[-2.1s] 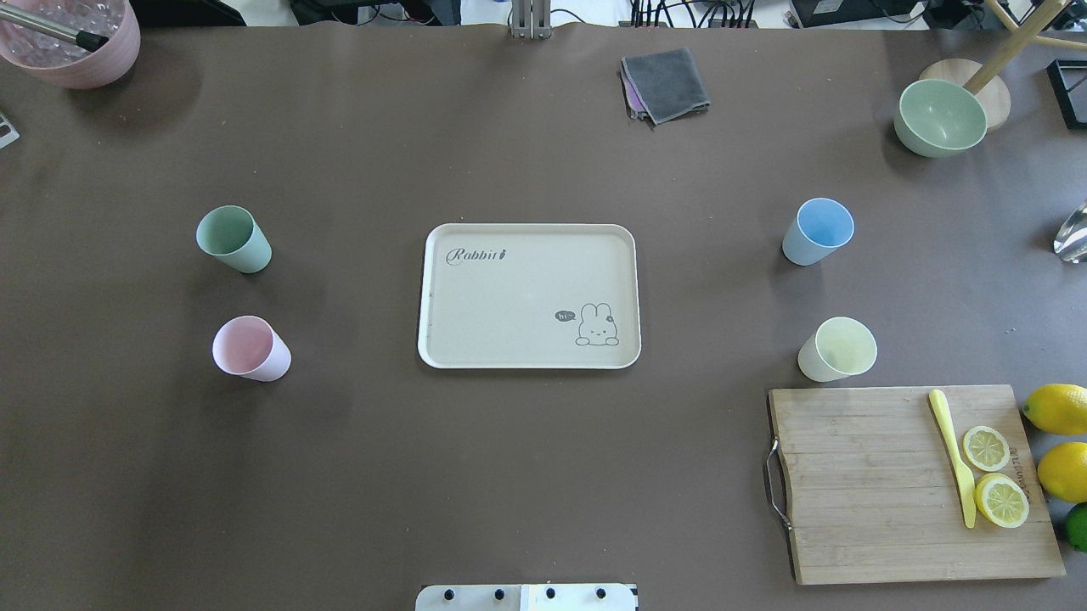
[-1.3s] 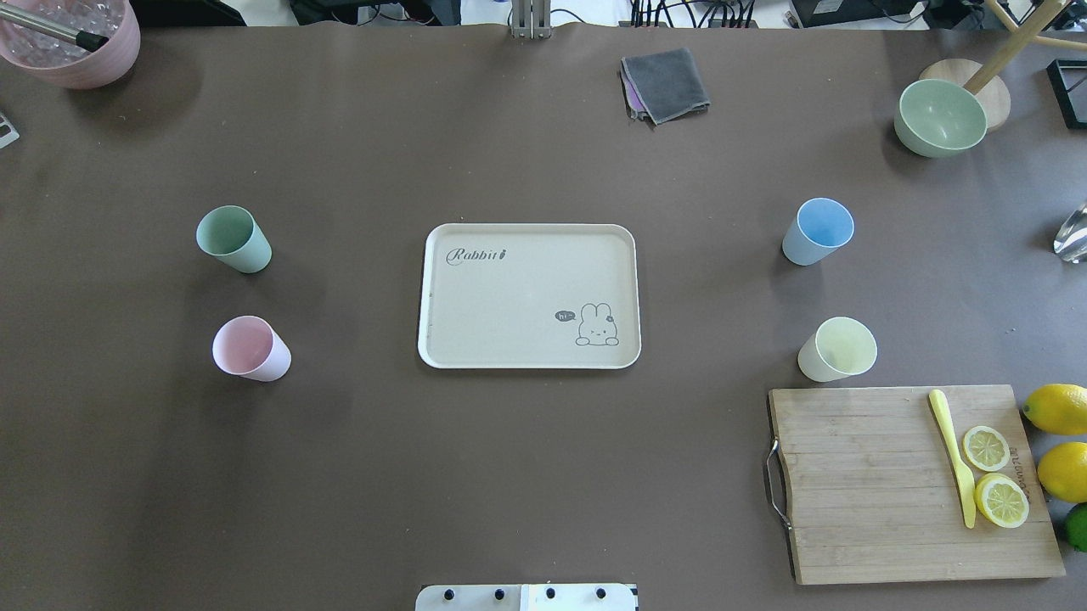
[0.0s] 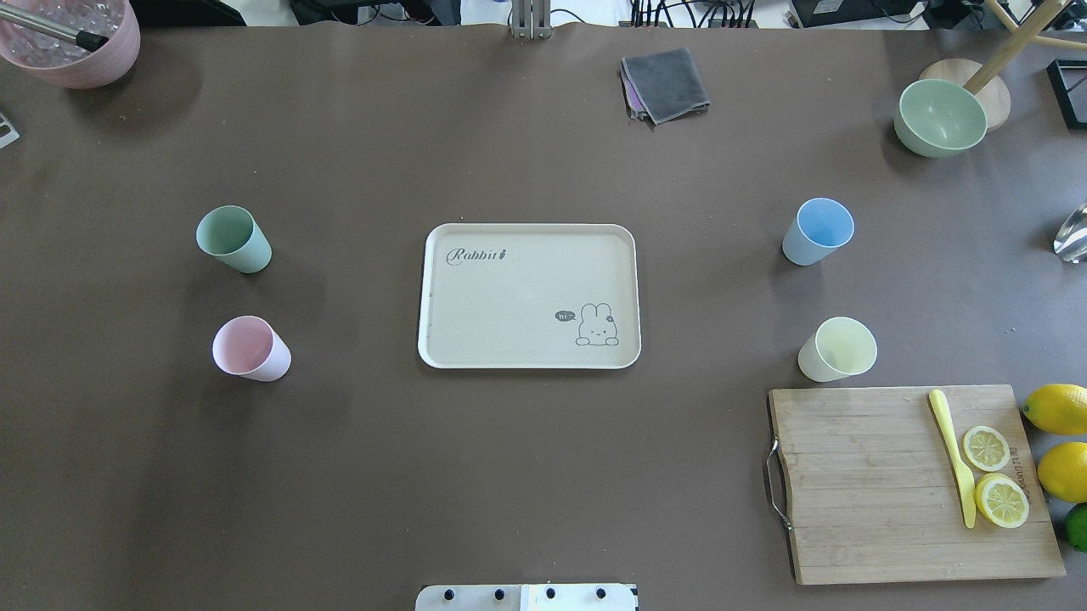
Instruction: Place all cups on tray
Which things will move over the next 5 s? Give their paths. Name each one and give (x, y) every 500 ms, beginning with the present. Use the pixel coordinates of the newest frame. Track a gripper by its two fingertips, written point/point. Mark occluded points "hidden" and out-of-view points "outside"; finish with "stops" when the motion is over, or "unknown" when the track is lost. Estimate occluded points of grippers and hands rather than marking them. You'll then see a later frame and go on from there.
robot's left gripper: outside outside outside outside outside outside outside/(54, 266) (21, 297)/(87, 285) (80, 323)/(145, 311) (98, 333)/(163, 320) (96, 336)/(161, 323)
robot's right gripper: outside outside outside outside (1084, 225)/outside (952, 254)/(1017, 261) (852, 285)/(917, 293) (827, 317)/(893, 321) (853, 334)/(920, 336) (859, 339)/(924, 340) (847, 353)/(891, 354)

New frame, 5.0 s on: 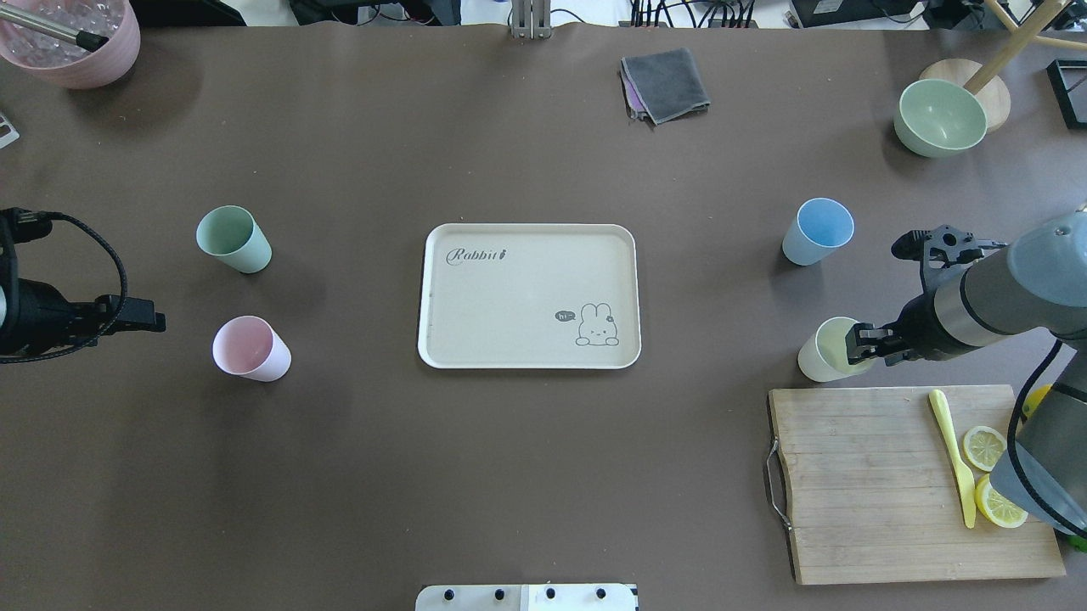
pink cup: (251, 348) (251, 348) (251, 348) (251, 348) (263, 341) (338, 308) (416, 294) (461, 311) (464, 316) stops
pale yellow cup: (837, 350) (831, 351) (818, 322) (782, 294) (726, 296) (657, 297) (608, 297) (593, 297) stops
robot's left gripper: (96, 336)/(161, 323) (123, 342)/(187, 331) (180, 351)/(230, 342) (215, 356)/(243, 351) (238, 352)/(239, 352) (314, 307)/(316, 307) (405, 302)/(407, 302) (443, 321)/(445, 320) (443, 327)/(445, 327) (439, 329)/(453, 325) (384, 299)/(449, 284)
robot's right gripper: (847, 353)/(889, 354) (851, 354)/(854, 354) (845, 329)/(847, 329) (802, 297)/(804, 298) (753, 299)/(755, 299) (676, 305)/(678, 305) (624, 305)/(626, 305) (616, 298)/(619, 299) (591, 285)/(635, 290) (636, 216)/(703, 227) (769, 174)/(836, 173)

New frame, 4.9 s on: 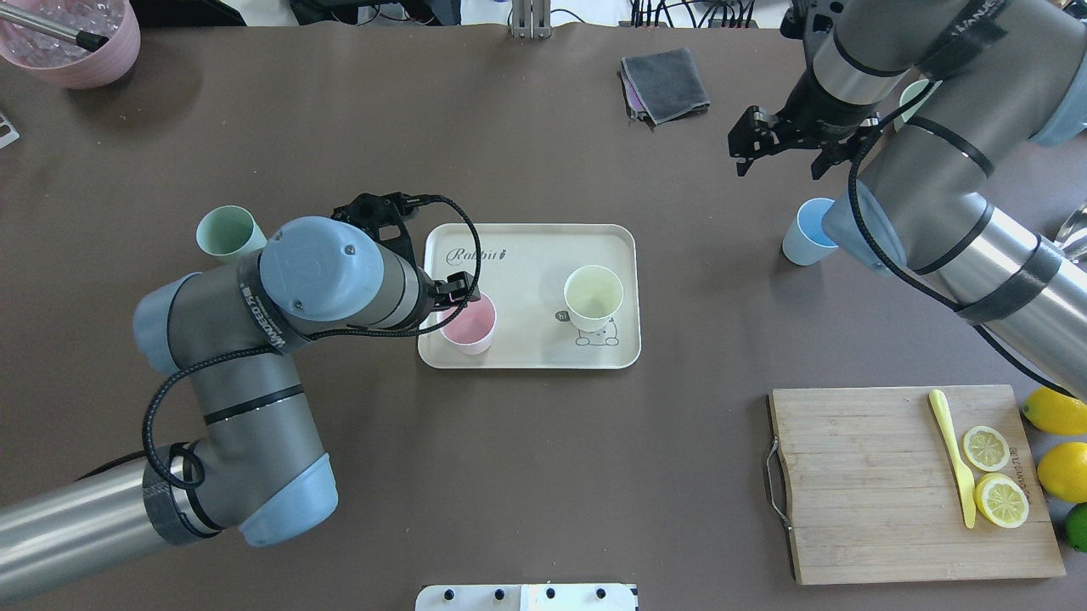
green cup: (234, 239) (234, 239) (234, 239) (234, 239) (234, 239) (235, 238) (240, 235) (244, 231) (277, 216) (342, 187) (410, 204)
blue cup: (819, 231) (819, 231) (821, 232) (824, 233) (823, 230) (810, 214) (782, 180) (755, 147) (709, 150) (642, 193) (598, 221)
robot's left gripper: (401, 311)/(457, 298) (326, 255)/(394, 245) (203, 209)/(275, 209) (148, 197)/(217, 203) (157, 198)/(222, 203) (160, 203)/(222, 207) (171, 223)/(228, 225) (212, 240)/(235, 241) (244, 208)/(246, 208) (316, 184)/(318, 184) (390, 211)/(392, 210)
robot's right gripper: (740, 173)/(808, 174) (822, 201)/(885, 196) (840, 234)/(901, 228) (832, 248)/(891, 242) (827, 244)/(863, 240) (842, 211)/(844, 211) (818, 172)/(820, 172) (791, 141)/(793, 141) (737, 141)/(739, 142) (664, 195)/(666, 195) (622, 222)/(623, 222)

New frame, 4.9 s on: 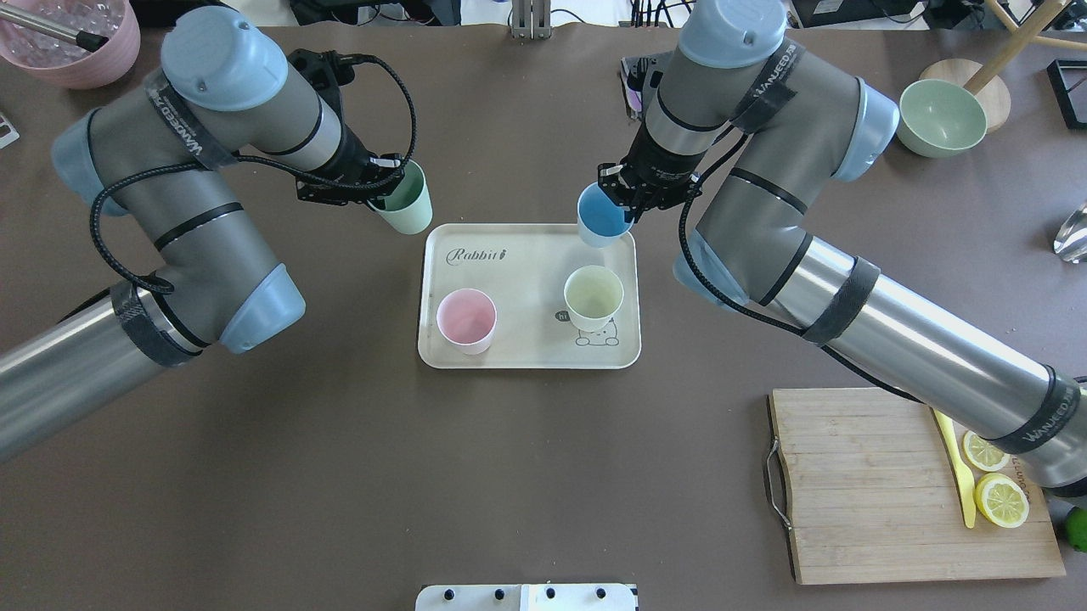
green cup: (399, 195) (440, 230) (454, 255) (460, 256) (457, 254) stops
blue cup: (605, 214) (581, 238) stops
robot's left gripper: (376, 203)/(378, 202) (418, 236)/(420, 236) (433, 264)/(435, 263) (439, 263)/(441, 263) (414, 234)/(443, 227) (311, 168)/(378, 161) (107, 130)/(176, 136) outside/(37, 145) outside outside outside
robot's right gripper: (631, 217)/(632, 217) (605, 239)/(606, 239) (590, 233)/(620, 234) (593, 183)/(655, 190) (627, 156)/(690, 165) (706, 124)/(770, 129) (802, 126)/(865, 129) (926, 154)/(990, 148) (1053, 185)/outside outside outside

